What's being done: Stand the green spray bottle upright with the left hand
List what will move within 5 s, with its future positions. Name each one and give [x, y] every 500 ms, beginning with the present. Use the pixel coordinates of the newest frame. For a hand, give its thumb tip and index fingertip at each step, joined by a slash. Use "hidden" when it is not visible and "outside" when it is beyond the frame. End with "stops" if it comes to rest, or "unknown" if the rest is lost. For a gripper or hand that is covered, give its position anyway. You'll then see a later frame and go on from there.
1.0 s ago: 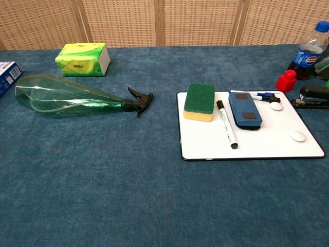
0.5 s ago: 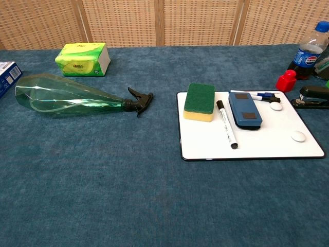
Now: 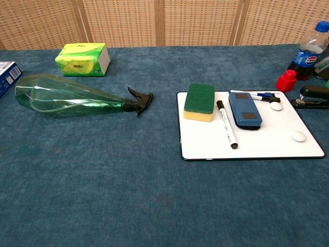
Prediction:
green spray bottle: [76, 97] [76, 97] [76, 97] [76, 97] [76, 97] [76, 97] [75, 96] [83, 82] [90, 61] [78, 47] [79, 54]
left robot hand: outside [0, 59]/[35, 35] [58, 86]/[92, 58] [91, 103]/[122, 78] [98, 109]/[125, 86] [99, 114]/[123, 94] [99, 109]/[115, 93] [107, 86]/[117, 64] [105, 47]/[107, 23] [78, 18]/[76, 7] [70, 23]/[62, 0]

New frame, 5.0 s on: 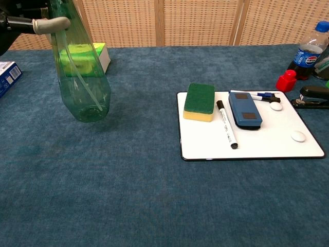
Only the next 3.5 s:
green spray bottle: [79, 54] [79, 68] [79, 74] [76, 74] [72, 74] stops
left robot hand: [70, 23]/[62, 0] [75, 45]/[58, 10] [76, 55]/[60, 20] [70, 51]/[65, 23] [58, 40]/[67, 24] [34, 26]/[59, 23] [7, 25]/[39, 24] outside

